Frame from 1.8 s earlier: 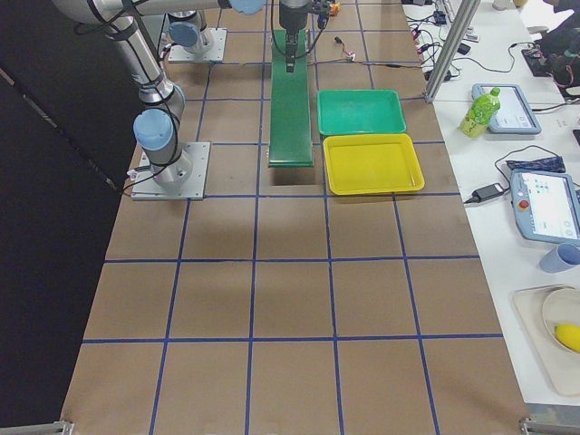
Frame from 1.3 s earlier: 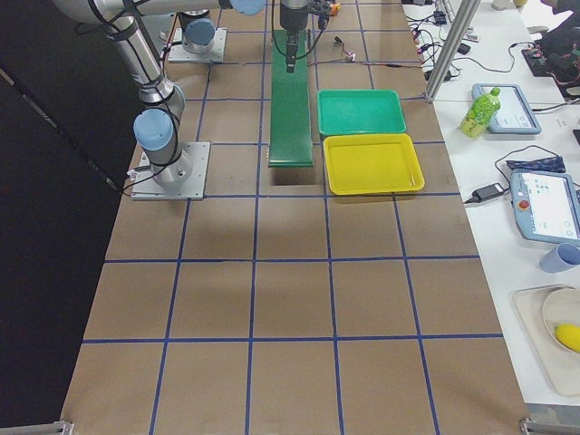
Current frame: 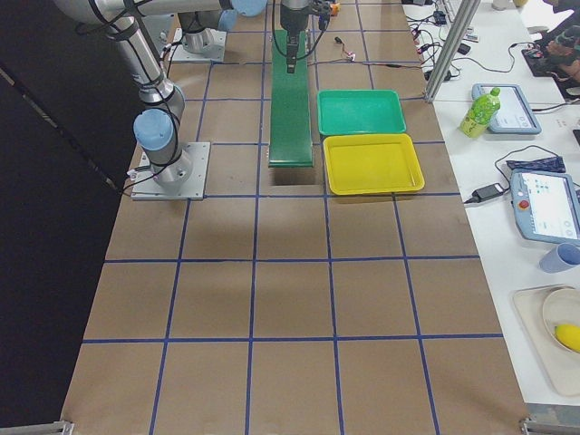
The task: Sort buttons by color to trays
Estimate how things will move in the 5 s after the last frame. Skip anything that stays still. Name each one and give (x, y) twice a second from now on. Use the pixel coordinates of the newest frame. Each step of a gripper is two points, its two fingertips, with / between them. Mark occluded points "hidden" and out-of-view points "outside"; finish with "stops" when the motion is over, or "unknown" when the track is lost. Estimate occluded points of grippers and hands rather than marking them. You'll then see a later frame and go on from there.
robot's left gripper: outside (262, 3)/(251, 7) (265, 7)/(257, 10) outside/(272, 2) (304, 11)/(295, 14) (297, 31)/(288, 33) (295, 39)/(283, 42) (304, 19)/(288, 24) (311, 0)/(303, 7) outside/(325, 6) (327, 9)/(326, 17)

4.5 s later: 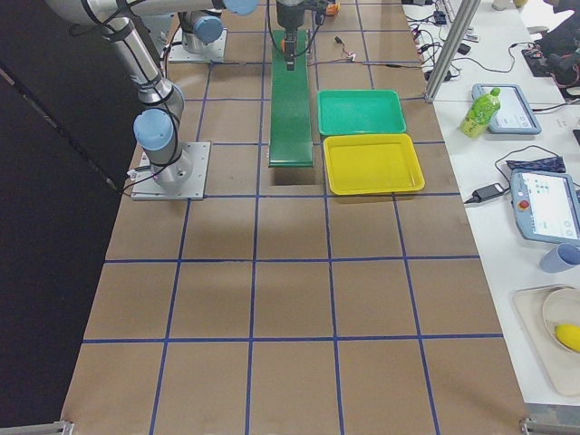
plain orange cylinder: (287, 48) (288, 51) (288, 54) (288, 57) (288, 59) (288, 62) (288, 65) (288, 68) (289, 71) (289, 74) (289, 76)
orange cylinder with white print: (330, 9) (330, 9) (330, 9) (330, 9) hidden hidden hidden (286, 40) (287, 43) (287, 46) (288, 48)
robot's left gripper: outside/(324, 5) (327, 9)/(326, 17) (326, 14)/(325, 20) (327, 10)/(326, 14) (318, 8)/(315, 13) (297, 26)/(290, 29) (289, 34)/(279, 35) (296, 33)/(279, 37) (302, 14)/(286, 21) outside/(306, 4) outside/(327, 7)

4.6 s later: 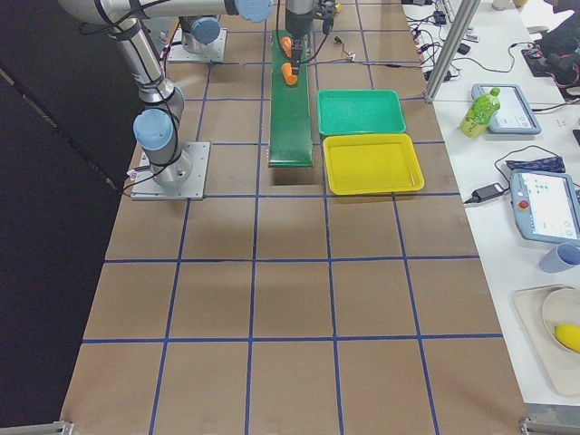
plain orange cylinder: (289, 74) (289, 77) (289, 79) (289, 82) (289, 85) (289, 87) (289, 90) (289, 93) (289, 96) (290, 99) (290, 101)
orange cylinder with white print: (287, 46) (288, 49) (288, 51) (288, 54) (288, 56) (288, 58) (288, 61) (288, 64) (288, 66) (288, 69) (289, 72)
robot's left gripper: outside/(312, 3) (334, 2)/(329, 10) (335, 7)/(330, 15) (335, 8)/(330, 16) (333, 11)/(330, 15) (329, 9)/(327, 12) (309, 16)/(308, 19) (291, 36)/(291, 41) (294, 33)/(295, 42) (315, 3)/(317, 12) outside/(333, 3)

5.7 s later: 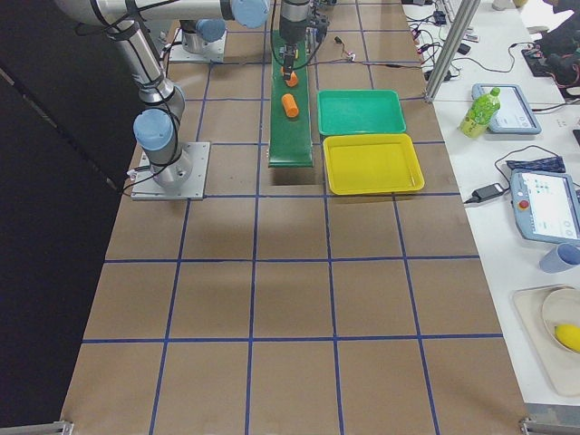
plain orange cylinder: (290, 105) (290, 108) (290, 111) (290, 114) (290, 117) (291, 120) (291, 124) (291, 127) (291, 130) (291, 134) (291, 138)
orange cylinder with white print: (289, 76) (289, 79) (289, 82) (289, 84) (289, 87) (289, 89) (289, 92) (289, 95) (289, 98) (289, 101) (289, 104)
yellow push button: (290, 53) (290, 56) (290, 59) (290, 61) (290, 63) (290, 66) (290, 68) (290, 71) (290, 74) (290, 78) (290, 81)
robot's left gripper: outside/(334, 6) (330, 3)/(331, 8) outside (323, 10)/(324, 13) (301, 36)/(302, 40) (293, 48)/(293, 52) (298, 34)/(300, 44) (315, 4)/(318, 13) outside outside/(312, 4) (322, 4)/(309, 9)

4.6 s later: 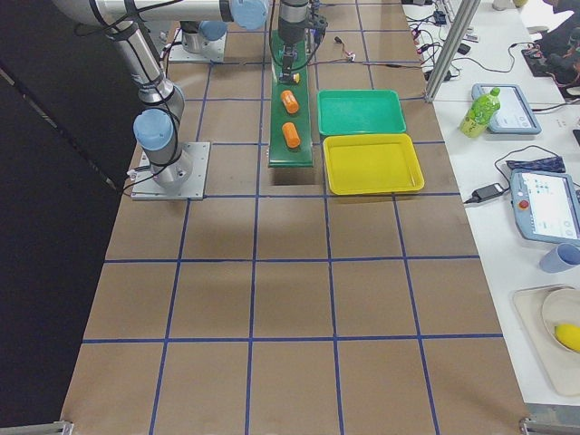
plain orange cylinder: (291, 135) (291, 138) (291, 142) (291, 145) (291, 149) (291, 153) (292, 163) (295, 180) (302, 187) (309, 194) (309, 194)
orange cylinder with white print: (289, 101) (289, 105) (289, 108) (289, 111) (289, 114) (290, 117) (290, 120) (290, 123) (290, 127) (290, 130) (290, 133)
yellow push button: (290, 79) (290, 82) (290, 84) (290, 87) (290, 90) (290, 93) (290, 95) (290, 98) (290, 101) (290, 103) (290, 106)
green push button: (289, 55) (289, 58) (289, 61) (289, 63) (289, 65) (289, 68) (289, 70) (289, 73) hidden hidden hidden
robot's left gripper: outside/(311, 5) (322, 5)/(310, 9) (319, 3)/(315, 6) outside/(315, 1) (306, 21)/(306, 25) (294, 39)/(295, 43) (293, 38)/(296, 46) (312, 4)/(315, 14) outside/(314, 1) (305, 0)/(310, 9) (304, 5)/(307, 10)
robot's right gripper: (289, 61)/(286, 79) (289, 62)/(286, 80) (288, 62)/(285, 80) (286, 64)/(283, 82) (287, 66)/(284, 84) (288, 76)/(285, 94) (294, 75)/(291, 94) (295, 75)/(292, 93) (292, 81)/(290, 98) (292, 90)/(289, 107) (293, 96)/(289, 111)

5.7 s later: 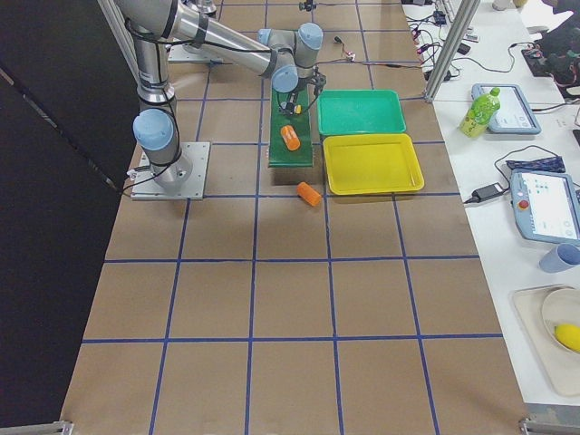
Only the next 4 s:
orange cylinder with white print: (290, 138) (290, 141) (290, 143) (290, 147) (290, 151) (290, 154) (290, 159) (293, 168) (295, 178)
yellow push button: (291, 109) (313, 111) (335, 114) (342, 136) (348, 158) (350, 164) stops
green push button: hidden hidden (289, 90) hidden hidden hidden (290, 101) (290, 104) (290, 107)
robot's left gripper: (308, 11)/(309, 14) (295, 29)/(294, 33) (288, 40)/(288, 44) (297, 27)/(297, 38) outside/(306, 5) outside outside stops
robot's right gripper: (291, 104)/(287, 114) (298, 105)/(296, 112) (334, 113)/(331, 121) (348, 140)/(347, 148) (350, 152)/(351, 161) (347, 133)/(349, 152) (321, 95)/(324, 113) (300, 86)/(301, 104) (289, 93)/(289, 110)

